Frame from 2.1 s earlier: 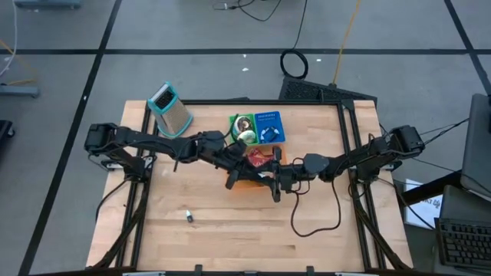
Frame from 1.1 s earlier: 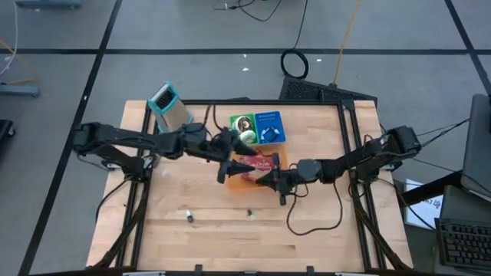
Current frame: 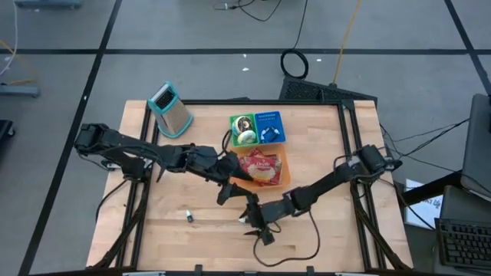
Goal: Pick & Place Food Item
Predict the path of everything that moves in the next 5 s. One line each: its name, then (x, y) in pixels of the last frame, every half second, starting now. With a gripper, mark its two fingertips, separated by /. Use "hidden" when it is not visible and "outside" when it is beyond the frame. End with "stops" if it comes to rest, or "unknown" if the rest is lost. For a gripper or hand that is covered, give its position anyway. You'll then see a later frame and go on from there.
small dark bottle with white cap: (245, 219) (245, 220) (245, 220) (246, 212) (252, 178) hidden (269, 135) stops
robot's left gripper: (253, 179)/(252, 192) (254, 179)/(252, 193) (254, 177)/(252, 191) (252, 175)/(250, 190) (232, 175)/(230, 192) (221, 180)/(222, 196) (212, 176)/(217, 188) (212, 176)/(217, 188) (191, 202)/(195, 213) (186, 201)/(186, 215) (193, 208)/(191, 222)
robot's right gripper: (245, 234)/(240, 219) (248, 225)/(246, 213) (247, 227)/(246, 217) (248, 221)/(247, 219) (251, 180)/(251, 177) (263, 132)/(265, 129) (270, 129)/(271, 126) (270, 132)/(273, 127) (267, 136)/(270, 128) (265, 155)/(266, 146) (265, 156)/(266, 147)

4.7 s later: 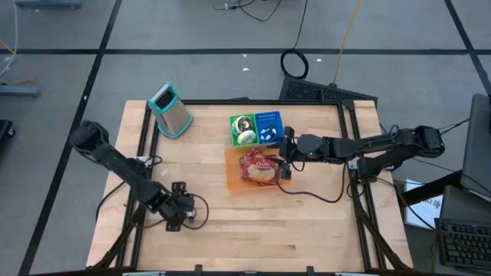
small dark bottle with white cap: (189, 216) hidden hidden hidden hidden hidden hidden hidden (228, 177) (240, 164) (241, 165)
robot's left gripper: (189, 203)/(187, 217) (195, 207)/(193, 221) (198, 206)/(201, 219) (196, 210)/(200, 222) (198, 213)/(202, 226) (197, 215)/(200, 227) (195, 216)/(197, 220) (207, 207)/(208, 210) (232, 169)/(233, 173) (242, 163)/(243, 167) (243, 162)/(244, 166)
robot's right gripper: (265, 157)/(266, 148) (265, 156)/(266, 147) (265, 156)/(266, 147) (266, 156)/(267, 148) (266, 156)/(267, 148) (266, 156)/(267, 148) (266, 156)/(267, 148) (265, 155)/(266, 147) (254, 169)/(254, 160) (240, 171)/(240, 163) (239, 173)/(238, 166)

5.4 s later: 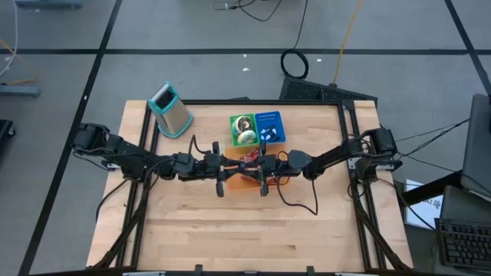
small dark bottle with white cap: (242, 166) (241, 166) (242, 168) (254, 154) (266, 140) (273, 131) stops
robot's left gripper: (244, 163)/(244, 167) (242, 156)/(244, 165) (241, 149)/(245, 167) (207, 144)/(213, 157) (195, 145)/(202, 152) (195, 145)/(201, 154) (184, 146)/(186, 157) (190, 155)/(191, 167) stops
robot's right gripper: (239, 169)/(239, 166) (238, 168)/(239, 166) (240, 168)/(240, 166) (265, 136)/(266, 134) (273, 132)/(275, 130) (273, 133)/(279, 127) (296, 131)/(301, 124) (306, 147)/(308, 138) (308, 149)/(310, 140) (307, 159)/(307, 149) (307, 158)/(307, 150)

